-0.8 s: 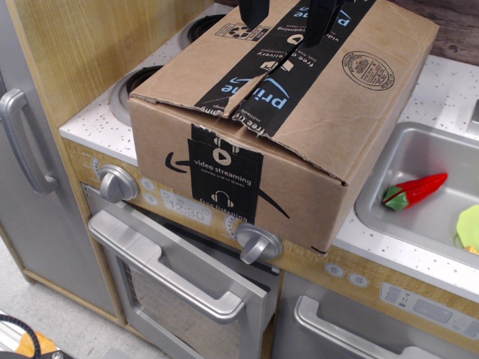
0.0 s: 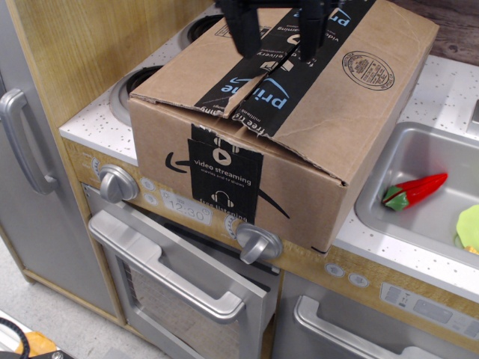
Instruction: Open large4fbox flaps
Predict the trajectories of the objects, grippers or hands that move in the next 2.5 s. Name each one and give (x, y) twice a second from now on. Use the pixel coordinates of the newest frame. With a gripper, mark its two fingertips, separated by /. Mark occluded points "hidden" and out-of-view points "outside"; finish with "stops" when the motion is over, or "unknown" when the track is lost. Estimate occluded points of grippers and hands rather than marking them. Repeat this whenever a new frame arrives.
cardboard box with black tape: (277, 114) (277, 114) (277, 114) (281, 114) (284, 116) (286, 117)
black robot gripper: (249, 58)/(307, 61) (254, 83)/(309, 80) (260, 92)/(324, 98) (289, 76)/(380, 74) (355, 114)/(417, 109) (421, 151)/(454, 143)

